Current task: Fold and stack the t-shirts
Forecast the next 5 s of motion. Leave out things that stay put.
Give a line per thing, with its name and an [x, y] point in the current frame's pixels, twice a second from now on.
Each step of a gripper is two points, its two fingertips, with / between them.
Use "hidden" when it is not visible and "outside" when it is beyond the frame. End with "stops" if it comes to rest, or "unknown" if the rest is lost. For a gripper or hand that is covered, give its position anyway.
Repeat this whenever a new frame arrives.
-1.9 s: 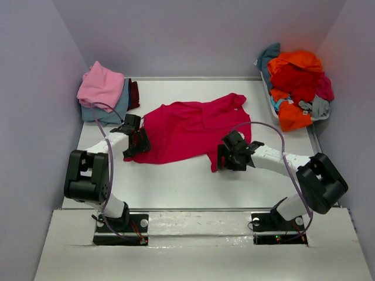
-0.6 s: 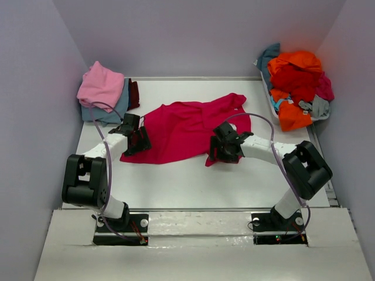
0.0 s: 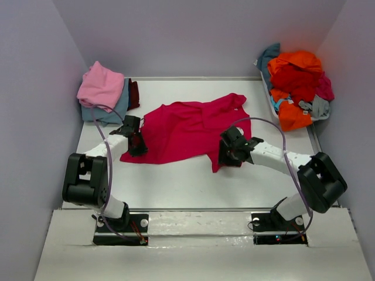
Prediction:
crimson t-shirt: [191, 131] [191, 131] [191, 131] [191, 131] [191, 131] [191, 131] [191, 131] [191, 131] [193, 131] [198, 135] [198, 135]
robot's left gripper: [141, 154]/[145, 153] [133, 158]/[142, 155] [130, 156]/[138, 154] [137, 154]/[137, 154] [139, 154]/[139, 154] [140, 155]/[140, 155] [140, 155]/[140, 155] [141, 155]/[141, 155] [141, 153]/[141, 153] [138, 148]/[138, 148] [129, 126]/[129, 126]
robot's right gripper: [218, 162]/[228, 164] [221, 162]/[230, 164] [222, 162]/[231, 163] [222, 162]/[231, 163] [218, 163]/[227, 164] [216, 155]/[227, 157] [215, 158]/[226, 159] [217, 159]/[221, 160] [224, 157]/[224, 157] [242, 151]/[242, 151] [250, 140]/[250, 140]

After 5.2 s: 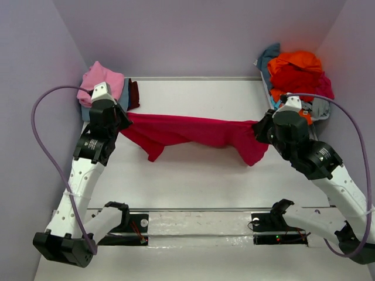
crimson t-shirt: [197, 135] [193, 128] [191, 127] [193, 135] [194, 136] [194, 131] [193, 133] [193, 131] [193, 129] stops
robot's left gripper: [125, 114]/[125, 114] [118, 96]/[118, 96] [110, 90]/[110, 90] [100, 95]/[100, 95] [101, 94]/[101, 94] [127, 81]/[127, 81] [139, 90]/[139, 90] [149, 94]/[149, 94] [151, 87]/[151, 87] [143, 96]/[156, 92] [144, 95]/[160, 90]
robot's right gripper: [255, 124]/[255, 124] [264, 106]/[264, 106] [278, 101]/[278, 101] [289, 105]/[289, 105] [294, 102]/[294, 102] [257, 82]/[257, 82] [238, 92]/[238, 92] [235, 105]/[235, 105] [232, 88]/[232, 88] [226, 95]/[241, 98] [232, 100]/[249, 104]

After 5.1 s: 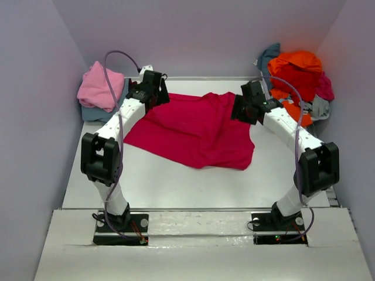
robot's left gripper: [146, 103]/[162, 99] [146, 132]/[161, 127] [149, 137]/[164, 131] [150, 138]/[164, 131] [151, 137]/[165, 131] [152, 137]/[166, 131] [153, 138]/[167, 131] [153, 138]/[167, 131] [153, 138]/[167, 132] [155, 139]/[168, 132] [159, 141]/[171, 134]
robot's right gripper: [233, 117]/[244, 120] [228, 146]/[230, 146] [219, 161]/[222, 161] [217, 167]/[221, 167] [216, 169]/[220, 169] [213, 164]/[220, 163] [213, 164]/[220, 163] [213, 164]/[220, 163] [212, 167]/[219, 166] [212, 168]/[218, 168] [217, 174]/[223, 173]

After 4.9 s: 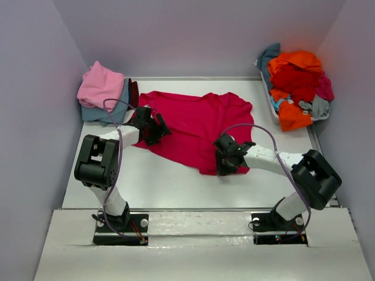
crimson t-shirt: [195, 130] [195, 130] [195, 130] [195, 131] [195, 132] [198, 136] [199, 138] stops
robot's left gripper: [159, 141]/[171, 134] [159, 141]/[171, 133] [159, 141]/[171, 133] [159, 141]/[171, 133] [159, 141]/[171, 133] [158, 143]/[170, 135] [149, 149]/[162, 141] [139, 142]/[154, 137] [133, 141]/[148, 138] [135, 144]/[149, 140] [139, 151]/[153, 147]
robot's right gripper: [217, 174]/[223, 174] [226, 178]/[233, 178] [222, 176]/[228, 175] [214, 173]/[220, 172] [208, 176]/[214, 176] [215, 187]/[220, 187] [227, 195]/[233, 196] [219, 174]/[226, 175] [215, 171]/[222, 172] [210, 175]/[216, 176] [213, 179]/[219, 180]

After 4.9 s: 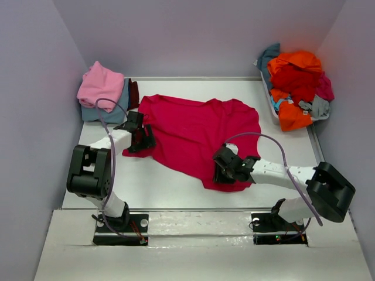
crimson t-shirt: [198, 140] [197, 141] [197, 142] [197, 142] [197, 142] [197, 142] [197, 142] [197, 142] [197, 143] [195, 145] [191, 147]
robot's left gripper: [139, 151]/[153, 147] [144, 172]/[158, 166] [144, 182]/[158, 174] [138, 168]/[153, 160] [141, 157]/[155, 149] [146, 158]/[160, 151] [147, 158]/[160, 151] [147, 159]/[160, 151] [146, 159]/[159, 151] [140, 162]/[153, 154] [128, 166]/[143, 160]
robot's right gripper: [213, 179]/[220, 180] [220, 181]/[227, 182] [221, 183]/[228, 184] [214, 181]/[221, 182] [218, 185]/[225, 186] [230, 194]/[237, 196] [232, 189]/[239, 191] [216, 179]/[222, 180] [214, 178]/[221, 180] [225, 186]/[232, 189] [232, 188]/[239, 191]

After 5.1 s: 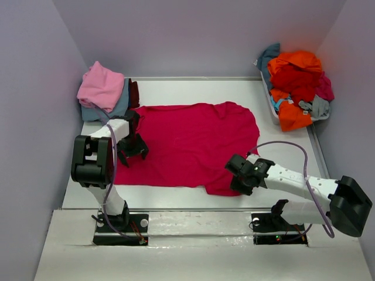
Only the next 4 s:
robot's left gripper: [128, 166]/[142, 160] [128, 166]/[142, 160] [128, 166]/[142, 160] [128, 166]/[142, 160] [127, 166]/[142, 160] [120, 156]/[135, 151] [134, 139]/[149, 136] [138, 125]/[152, 121] [132, 122]/[146, 117]
robot's right gripper: [232, 188]/[239, 191] [228, 180]/[235, 182] [215, 172]/[221, 173] [220, 176]/[226, 179] [234, 185]/[240, 188] [232, 176]/[239, 179] [216, 159]/[224, 161] [215, 131]/[222, 133] [223, 118]/[229, 121]

